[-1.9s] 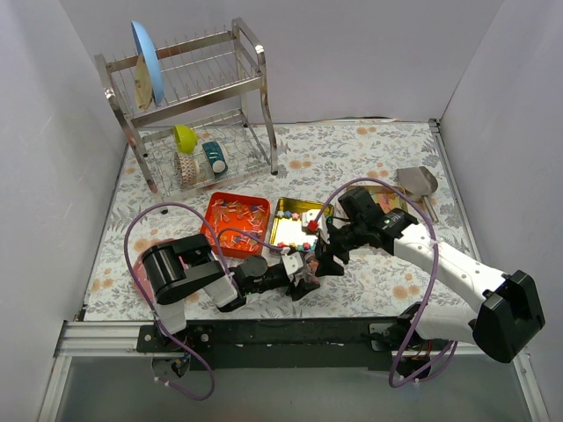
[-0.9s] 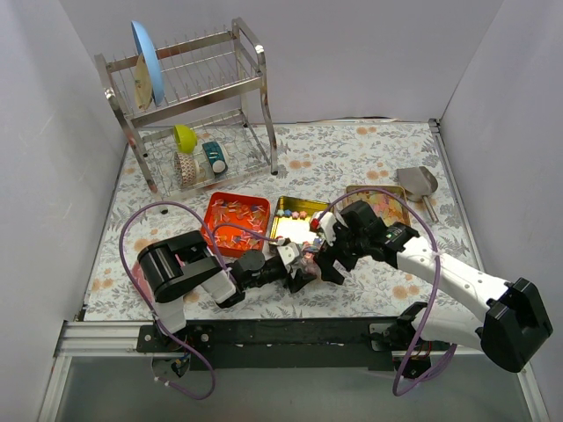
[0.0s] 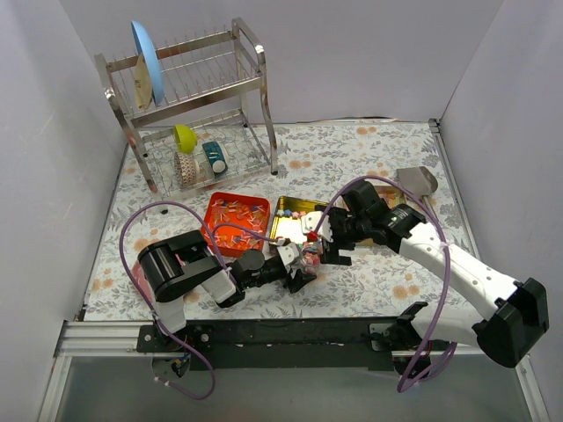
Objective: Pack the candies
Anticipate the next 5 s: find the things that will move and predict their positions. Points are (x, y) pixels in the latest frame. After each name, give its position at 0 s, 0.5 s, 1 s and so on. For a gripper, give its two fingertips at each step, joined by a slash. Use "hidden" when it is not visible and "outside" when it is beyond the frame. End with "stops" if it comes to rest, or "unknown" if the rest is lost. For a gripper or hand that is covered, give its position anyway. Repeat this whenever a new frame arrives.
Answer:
robot's right gripper: (324, 258)/(320, 226) (318, 265)/(309, 233) (318, 268)/(308, 238) (318, 268)/(309, 241) (316, 266)/(309, 243) (315, 267)/(308, 245) (329, 278)/(323, 248) (338, 263)/(337, 233) (321, 263)/(311, 235) (323, 264)/(312, 242) (321, 266)/(313, 246)

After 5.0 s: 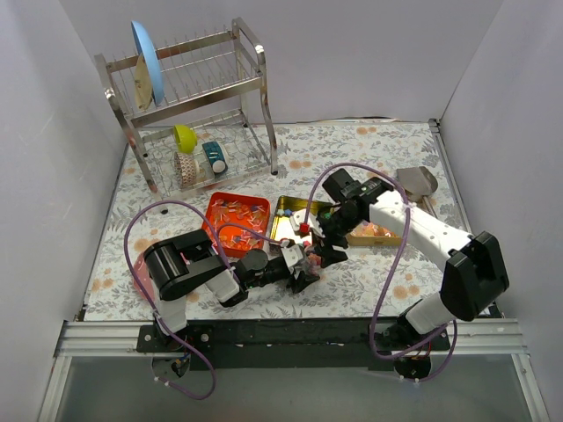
robot's right gripper: (321, 266)/(313, 246) (319, 276)/(320, 249) (343, 275)/(345, 248) (317, 254)/(313, 232) (322, 266)/(314, 244) (345, 286)/(337, 262) (325, 260)/(319, 235) (326, 269)/(317, 245) (341, 281)/(333, 256) (327, 260)/(321, 235) (320, 269)/(310, 245)

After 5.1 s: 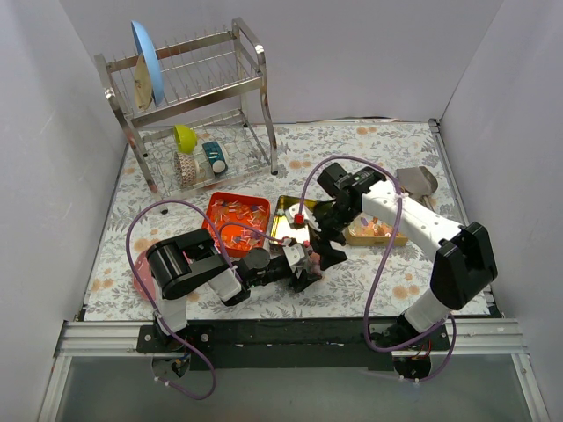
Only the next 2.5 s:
robot's left gripper: (312, 257)/(320, 275) (313, 257)/(321, 275) (313, 257)/(321, 275) (315, 259)/(322, 278) (308, 259)/(319, 286) (290, 267)/(301, 294)
robot's right gripper: (321, 269)/(311, 245) (325, 271)/(315, 245) (326, 272)/(316, 246) (334, 279)/(326, 252) (352, 299)/(344, 274) (352, 273)/(350, 246)

